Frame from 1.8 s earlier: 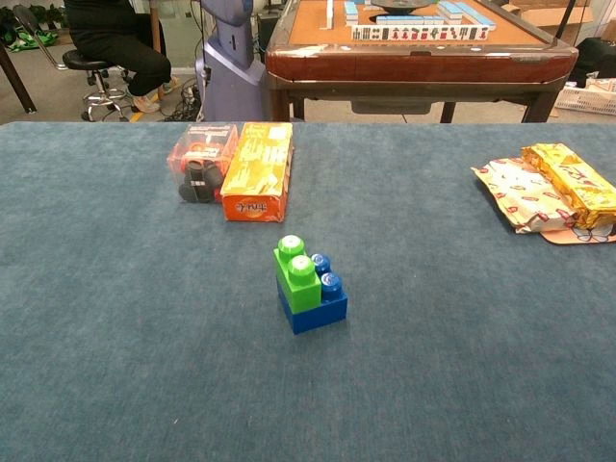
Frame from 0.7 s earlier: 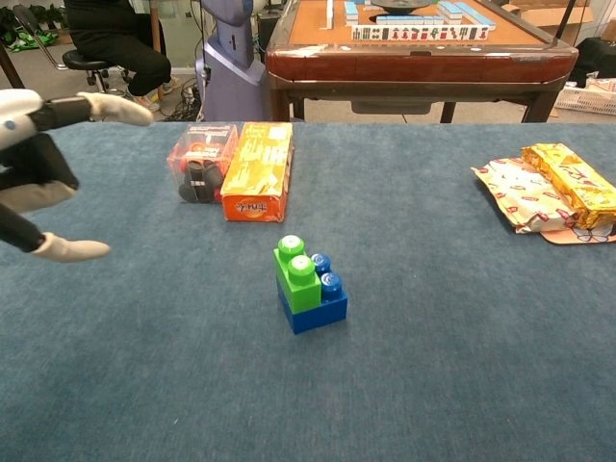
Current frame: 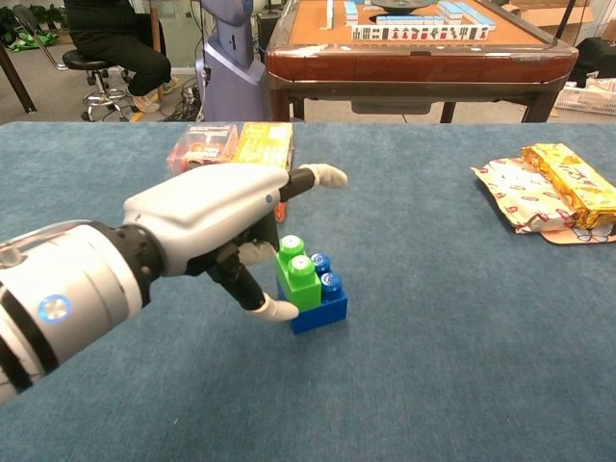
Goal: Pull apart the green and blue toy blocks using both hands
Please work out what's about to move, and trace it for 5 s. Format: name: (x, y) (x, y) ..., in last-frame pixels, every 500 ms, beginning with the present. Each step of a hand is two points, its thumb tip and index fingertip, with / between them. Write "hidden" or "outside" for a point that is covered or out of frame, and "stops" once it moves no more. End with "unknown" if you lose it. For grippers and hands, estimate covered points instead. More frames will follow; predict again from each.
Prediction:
green toy block: (296, 275) (296, 275) (286, 266) (275, 258) (275, 258) (275, 258) (275, 259) (277, 262) (268, 257) (238, 222) (226, 187)
blue toy block: (313, 295) (313, 295) (301, 292) (290, 291) (290, 291) (290, 291) (289, 291) (291, 294) (288, 287) (268, 246) (263, 204)
left robot hand: (297, 312)/(346, 181) (316, 309)/(357, 190) (287, 290)/(326, 183) (258, 270)/(293, 179) (278, 285)/(318, 211) (273, 288)/(307, 226) (266, 288)/(297, 232) (266, 292)/(294, 237) (261, 287)/(284, 228) (241, 250)/(242, 188) (236, 211)/(223, 155)

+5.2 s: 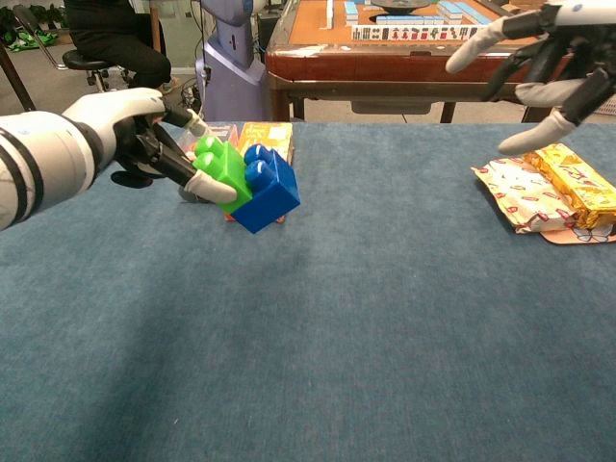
green toy block: (223, 173) (232, 145) (233, 141) (232, 143) (229, 143) (233, 141) (231, 145) (228, 150) (205, 182) (207, 242) (228, 273)
blue toy block: (263, 189) (274, 158) (276, 153) (274, 155) (271, 155) (272, 156) (273, 157) (283, 162) (322, 180) (367, 206) (361, 232)
left robot hand: (235, 196)/(218, 142) (246, 166)/(220, 115) (247, 160)/(220, 111) (247, 161)/(219, 112) (244, 161)/(216, 112) (248, 160)/(219, 111) (248, 165)/(219, 115) (244, 167)/(218, 123) (219, 202)/(199, 154) (210, 266)/(205, 202) (200, 289)/(205, 185)
right robot hand: (500, 148)/(449, 69) (383, 138)/(339, 59) (343, 142)/(313, 62) (315, 161)/(290, 80) (298, 172)/(277, 91) (289, 172)/(282, 123) (290, 171)/(281, 123) (298, 172)/(289, 125) (345, 192)/(327, 143) (396, 213)/(368, 157) (423, 209)/(375, 119)

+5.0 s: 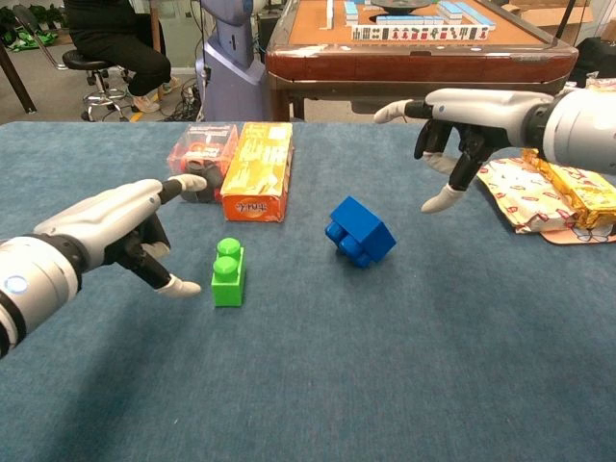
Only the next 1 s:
blue toy block: (361, 232) (373, 230) (374, 229)
left robot hand: (200, 289)/(205, 185) (89, 233)/(94, 121) outside
right robot hand: (423, 209)/(375, 119) (553, 157)/(494, 43) outside

